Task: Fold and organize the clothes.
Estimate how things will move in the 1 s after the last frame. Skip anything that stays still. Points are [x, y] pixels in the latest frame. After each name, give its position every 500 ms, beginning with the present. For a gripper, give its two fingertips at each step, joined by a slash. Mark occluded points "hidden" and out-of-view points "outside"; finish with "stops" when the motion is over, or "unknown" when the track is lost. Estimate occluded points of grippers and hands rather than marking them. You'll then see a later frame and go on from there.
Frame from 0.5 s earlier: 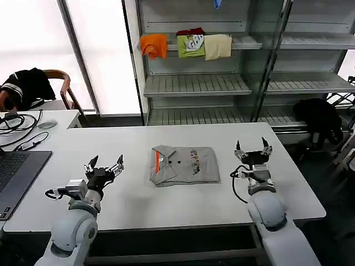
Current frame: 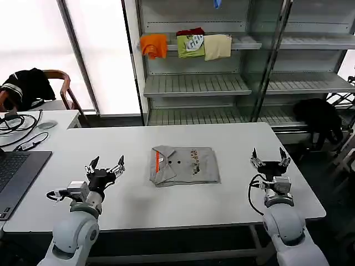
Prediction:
robot's right gripper: [256, 146]/[278, 145] [261, 148]/[284, 147] [264, 147]/[286, 147]

